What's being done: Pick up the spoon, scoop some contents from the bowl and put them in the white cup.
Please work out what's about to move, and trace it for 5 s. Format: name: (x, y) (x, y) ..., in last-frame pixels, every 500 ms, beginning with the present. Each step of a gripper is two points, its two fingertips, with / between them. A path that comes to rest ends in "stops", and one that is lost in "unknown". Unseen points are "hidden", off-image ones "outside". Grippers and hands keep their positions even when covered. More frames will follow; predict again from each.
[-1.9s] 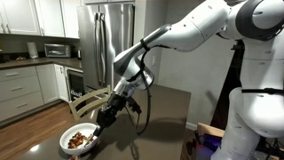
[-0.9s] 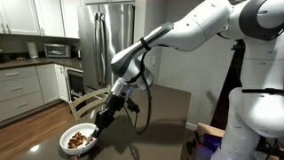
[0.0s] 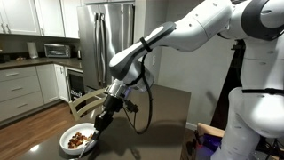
metal spoon: (84, 151) (84, 151) (84, 151) (84, 151) (82, 150) (80, 149) (79, 149) (78, 149) (76, 149) (73, 148) (72, 147)
gripper: (95, 140)/(94, 140) (95, 140)/(95, 140) (95, 140)/(95, 140) (95, 140)/(95, 141) (92, 138)/(92, 138) (91, 136)/(91, 136) (91, 136)/(91, 136) (91, 134)/(91, 135) (89, 133)/(89, 134) (87, 133)/(87, 134) (87, 130)/(87, 130)

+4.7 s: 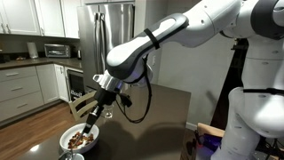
metal spoon: (73, 148) (72, 147) (72, 147) (72, 146) (71, 146) (71, 145) (70, 144) (70, 144) (70, 142) (72, 135) (79, 131)
gripper: (87, 132)/(86, 132) (88, 130)/(88, 131) (88, 131)/(88, 131) (88, 129)/(87, 129) (87, 127)/(87, 128) (86, 126)/(86, 127) (85, 126)/(85, 126) (85, 126)/(84, 127) (86, 124)/(85, 124) (87, 119)/(87, 119) (93, 116)/(92, 117)

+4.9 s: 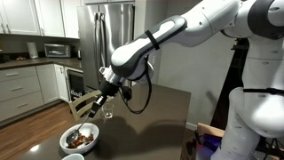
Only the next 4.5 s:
metal spoon: (77, 131) (83, 130) (83, 134) (83, 136) (84, 135) (88, 138) (86, 138) stops
gripper: (91, 117)/(91, 117) (96, 118)/(95, 118) (97, 122)/(96, 122) (97, 123)/(96, 123) (98, 123)/(97, 123) (101, 122)/(98, 122) (105, 120)/(96, 121) (105, 114)/(95, 119) (112, 107)/(103, 113) (115, 99)/(107, 103)

